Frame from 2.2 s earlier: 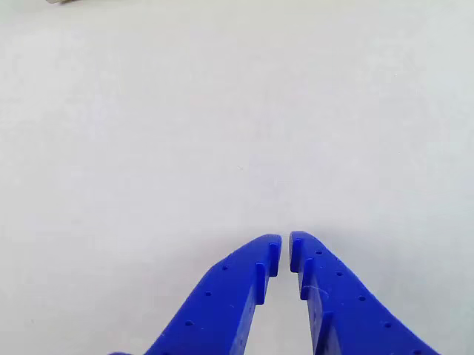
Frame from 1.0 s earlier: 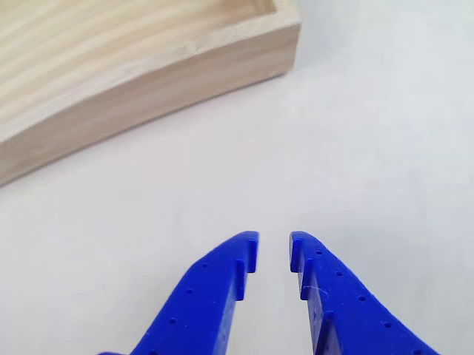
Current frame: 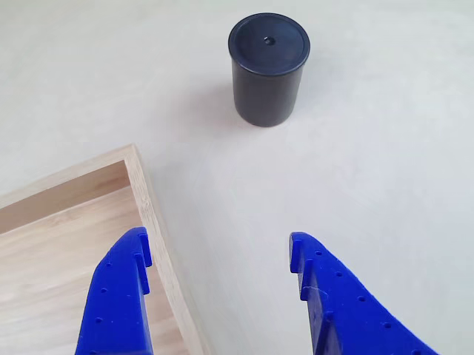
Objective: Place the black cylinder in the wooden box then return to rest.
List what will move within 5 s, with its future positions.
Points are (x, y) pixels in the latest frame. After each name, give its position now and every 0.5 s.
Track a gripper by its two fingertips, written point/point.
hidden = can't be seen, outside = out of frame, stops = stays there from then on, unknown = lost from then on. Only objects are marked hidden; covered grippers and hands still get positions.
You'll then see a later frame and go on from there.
black cylinder: (268, 70) (248, 110) (227, 151) (207, 192) (212, 219) (220, 247) (228, 258) stops
blue gripper: (141, 229)/(294, 234) (133, 229)/(294, 234) (125, 230)/(294, 234) (116, 231)/(294, 234) (114, 231)/(294, 234) (114, 231)/(295, 234) (114, 231)/(295, 234) (141, 229)/(296, 234) (159, 229)/(296, 234) stops

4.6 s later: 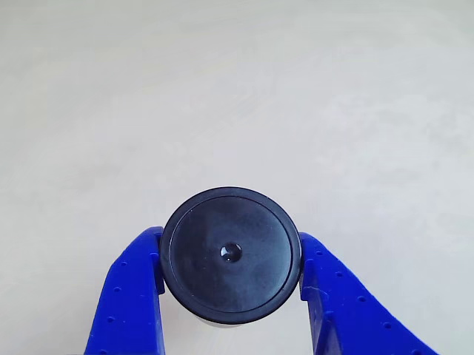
black cylinder: (231, 257) (231, 257) (231, 257) (231, 257) (231, 257) (231, 257) (231, 257) (231, 257) (231, 257) (231, 257) (230, 221)
blue gripper: (159, 229)/(296, 234) (159, 228)/(296, 234) (159, 228)/(296, 234) (159, 228)/(296, 234) (159, 228)/(296, 234) (159, 228)/(296, 234) (159, 228)/(296, 234) (159, 228)/(296, 234) (159, 228)/(296, 234) (159, 228)/(296, 234) (143, 228)/(296, 234)

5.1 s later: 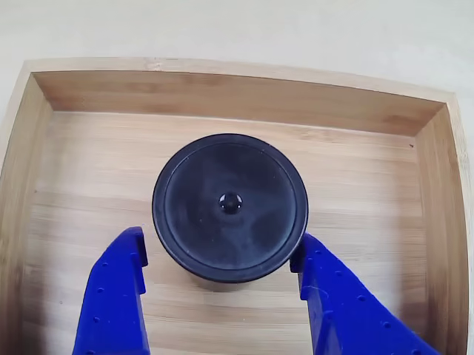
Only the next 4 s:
black cylinder: (230, 212) (199, 219) (213, 205) (227, 191) (239, 137) (245, 76) hidden hidden hidden
blue gripper: (139, 229)/(295, 234) (112, 231)/(294, 233) (122, 230)/(294, 233) (132, 229)/(294, 233) (162, 228)/(294, 233) (229, 231)/(294, 233) (277, 236)/(294, 233) stops

